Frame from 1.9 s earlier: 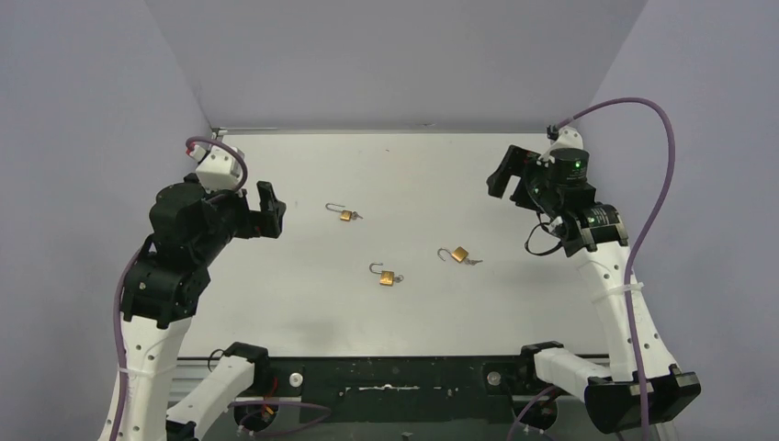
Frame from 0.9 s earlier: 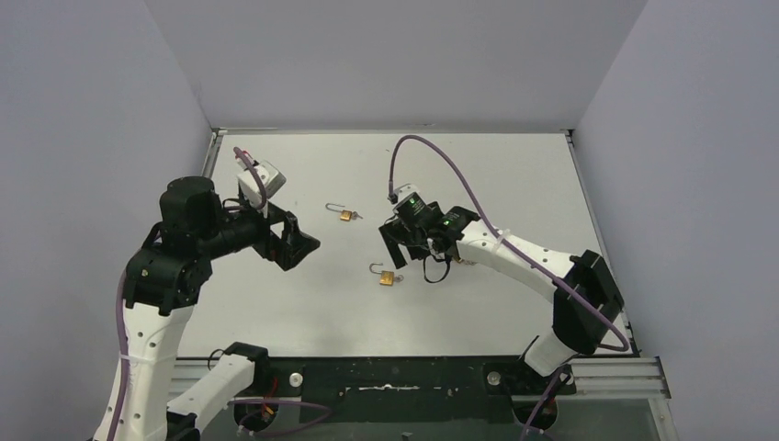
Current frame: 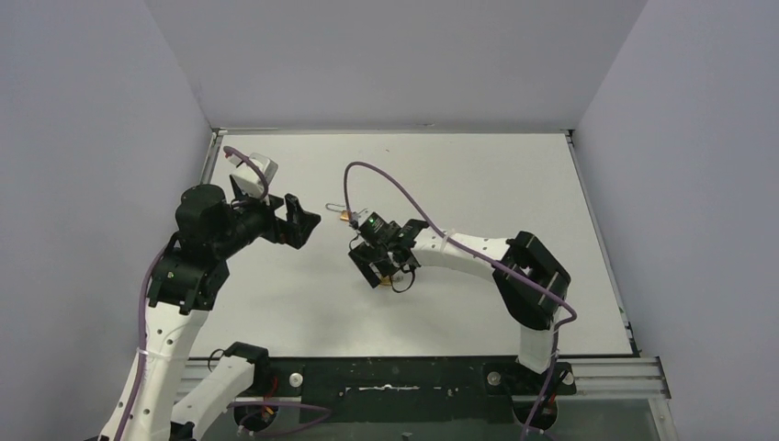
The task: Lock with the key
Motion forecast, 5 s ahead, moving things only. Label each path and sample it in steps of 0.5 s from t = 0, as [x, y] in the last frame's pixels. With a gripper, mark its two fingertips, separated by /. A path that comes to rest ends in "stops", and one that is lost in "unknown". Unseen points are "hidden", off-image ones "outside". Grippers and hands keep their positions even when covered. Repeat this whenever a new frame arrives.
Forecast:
brass padlock: [383, 275] [383, 275] hidden hidden [381, 273] [374, 254] [367, 250] [356, 245] [354, 243] [357, 242] [359, 210]
small silver key: [398, 279] hidden hidden hidden [394, 283] [387, 268] [384, 267] [374, 265] [373, 263] [376, 259] hidden
robot's left gripper: [285, 200]/[318, 215] [285, 203]/[318, 215] [287, 206]/[319, 215] [285, 204]/[318, 212] [290, 210]/[322, 217] [325, 206]/[346, 227] [341, 211]/[339, 244] [352, 216]/[347, 250] [354, 225]/[351, 242] [352, 237]/[352, 237] [356, 200]/[356, 200]
robot's right gripper: [377, 278]/[400, 260] [377, 283]/[397, 266] [374, 284]/[391, 271] [377, 285]/[394, 274] [382, 282]/[391, 276] [371, 254]/[378, 247] [374, 268]/[378, 261] [361, 257]/[363, 251] [360, 255]/[361, 250] [361, 254]/[362, 248] [360, 227]/[369, 207]

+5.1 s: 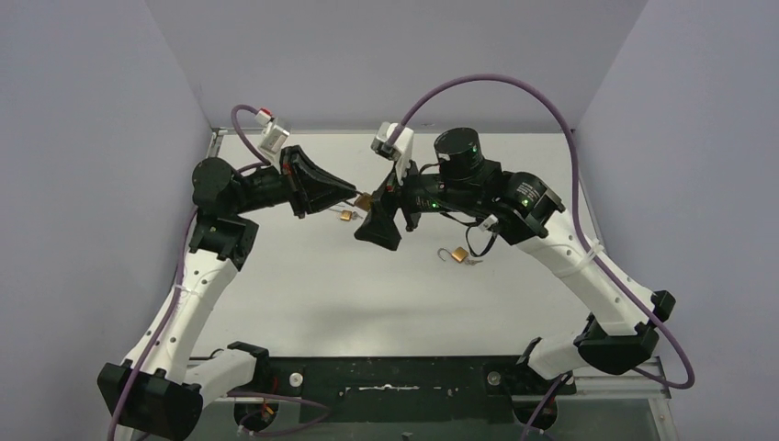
brass padlock: [359, 200] [357, 160] [351, 138] [349, 132] [348, 134] [348, 138] [352, 134] [353, 137] [354, 139] stops
small silver key: hidden [376, 164] [371, 139] [369, 132] hidden hidden hidden hidden hidden hidden hidden
robot's left gripper: [356, 189]/[356, 189] [346, 150]/[346, 150] [337, 130]/[337, 130] [336, 125]/[336, 125] [336, 126]/[336, 126] [330, 123]/[339, 136] [310, 123]/[321, 135] [328, 126]/[331, 135] [332, 135]/[332, 135] [336, 134]/[336, 134] [340, 135]/[340, 135]
robot's right gripper: [356, 232]/[372, 199] [409, 135]/[421, 111] [369, 147]/[361, 126] [363, 151]/[357, 132] [352, 143]/[349, 135] [350, 141]/[349, 139] [354, 138]/[353, 136] [354, 140]/[353, 138] [356, 143]/[355, 142] stops

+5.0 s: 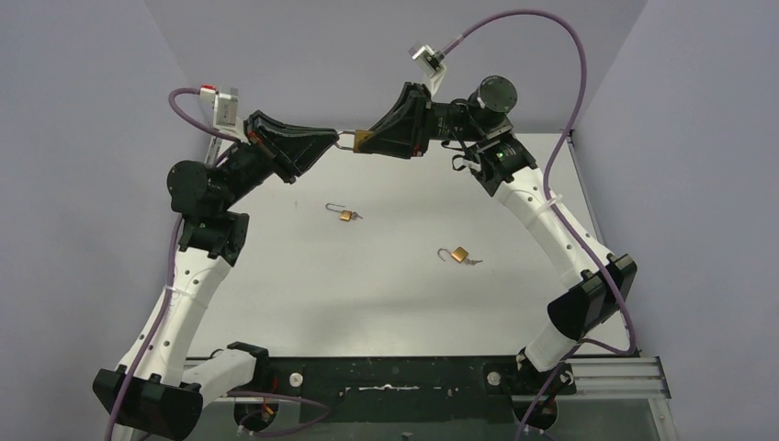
brass padlock: [358, 141] [358, 138] [358, 147] [359, 149] [361, 147] [365, 147] [377, 161] stops
robot's left gripper: [340, 135]/[340, 135] [347, 127]/[347, 127] [347, 140]/[347, 140] [348, 144]/[348, 144] [356, 142]/[356, 142] [362, 144]/[362, 144] [375, 168]/[375, 168] [375, 173]/[375, 173] stops
robot's right gripper: [357, 147]/[356, 145] [357, 148]/[357, 146] [357, 155]/[356, 153] [357, 156]/[357, 154] [358, 154]/[357, 152] [361, 155]/[360, 153] [375, 166]/[373, 163] [376, 168]/[374, 166] [378, 165]/[377, 163] stops

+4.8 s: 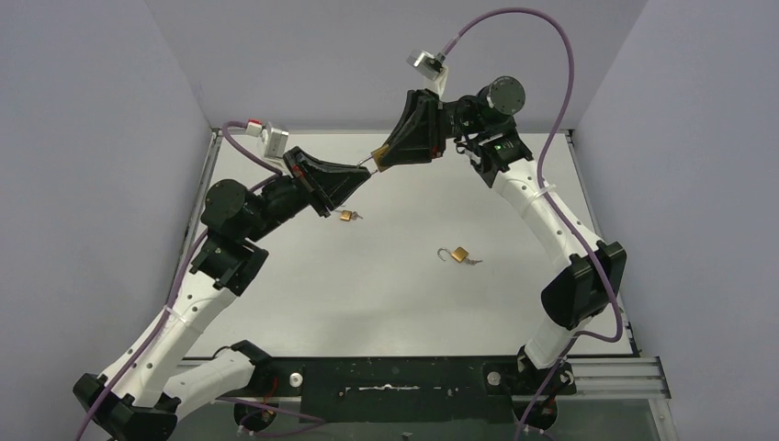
brass padlock: [379, 161] [380, 158] [377, 152] [359, 155] [366, 150] [373, 145] stops
robot's left gripper: [369, 173]/[369, 173] [373, 172]/[373, 172] [374, 167]/[374, 167] [380, 158]/[388, 168] [339, 137]/[346, 163] [365, 142]/[360, 155] [359, 148]/[355, 157] [367, 152]/[365, 160] stops
robot's right gripper: [379, 160]/[378, 158] [379, 160]/[377, 158] [375, 155]/[374, 153] [360, 154]/[359, 151] [388, 125]/[387, 123] [377, 139]/[375, 136] stops

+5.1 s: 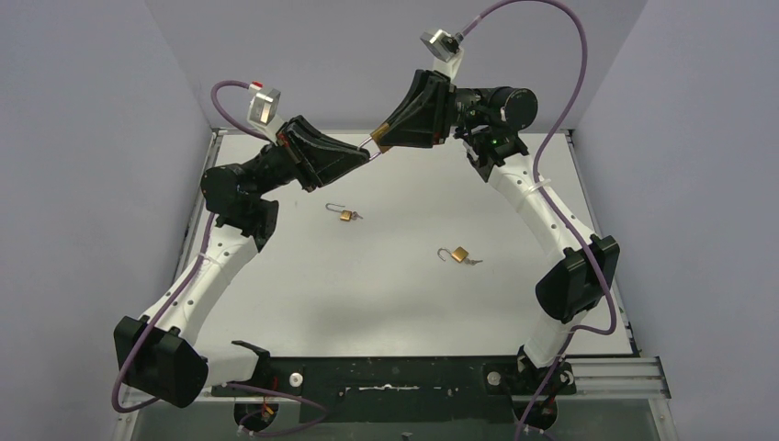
brass padlock: [377, 141] [375, 138] [375, 126] [370, 121] [366, 118] [366, 135] [370, 149] [371, 153] [372, 161] stops
robot's left gripper: [369, 155]/[369, 155] [368, 154]/[368, 154] [370, 139]/[370, 139] [370, 133]/[370, 133] [367, 132]/[367, 132] [368, 149]/[368, 149] [371, 161]/[371, 161] [366, 166]/[366, 166] stops
robot's right gripper: [376, 140]/[374, 138] [371, 140]/[370, 138] [367, 128]/[365, 126] [360, 124]/[359, 122] [355, 121]/[353, 119] [358, 140]/[358, 138] [368, 153]/[371, 145] [414, 138]/[417, 126] [395, 156]/[392, 142] [387, 157]/[386, 146] [384, 151]/[385, 149]

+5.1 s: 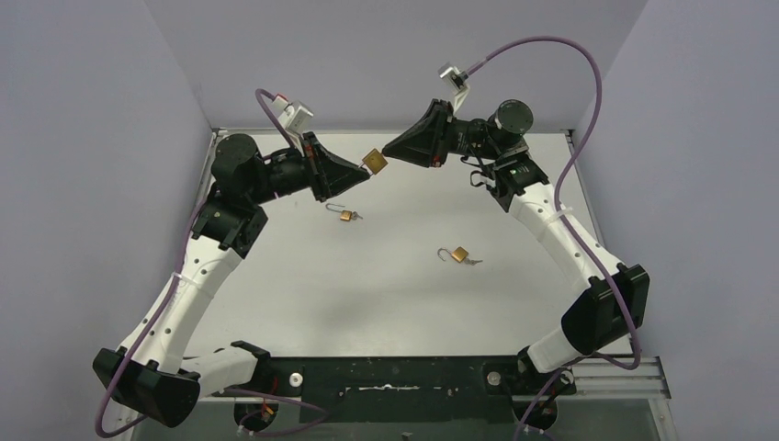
brass padlock: [372, 162] [372, 163] [372, 179] [384, 211] [389, 201] [391, 195] [379, 207] [379, 219] stops
small silver key: [383, 154] [391, 146] [406, 148] [415, 170] [420, 182] [424, 195] [417, 214] [409, 214] [402, 214] [397, 220] [394, 229]
robot's left gripper: [369, 173]/[369, 173] [368, 173]/[368, 173] [367, 179]/[367, 179] [377, 218]/[377, 218] [391, 224]/[391, 224] [387, 194]/[387, 194] [374, 209]/[374, 209] [377, 222]/[377, 222] [377, 224]/[378, 224] [376, 223]/[380, 224] [374, 207]/[387, 209]
robot's right gripper: [383, 151]/[383, 150] [388, 149]/[388, 149] [413, 137]/[413, 137] [421, 165]/[421, 165] [425, 180]/[425, 180] [429, 191]/[429, 191] [423, 212]/[423, 212] [413, 215]/[413, 215] [404, 210]/[404, 210] [404, 214]/[404, 214] [397, 228]/[397, 228]

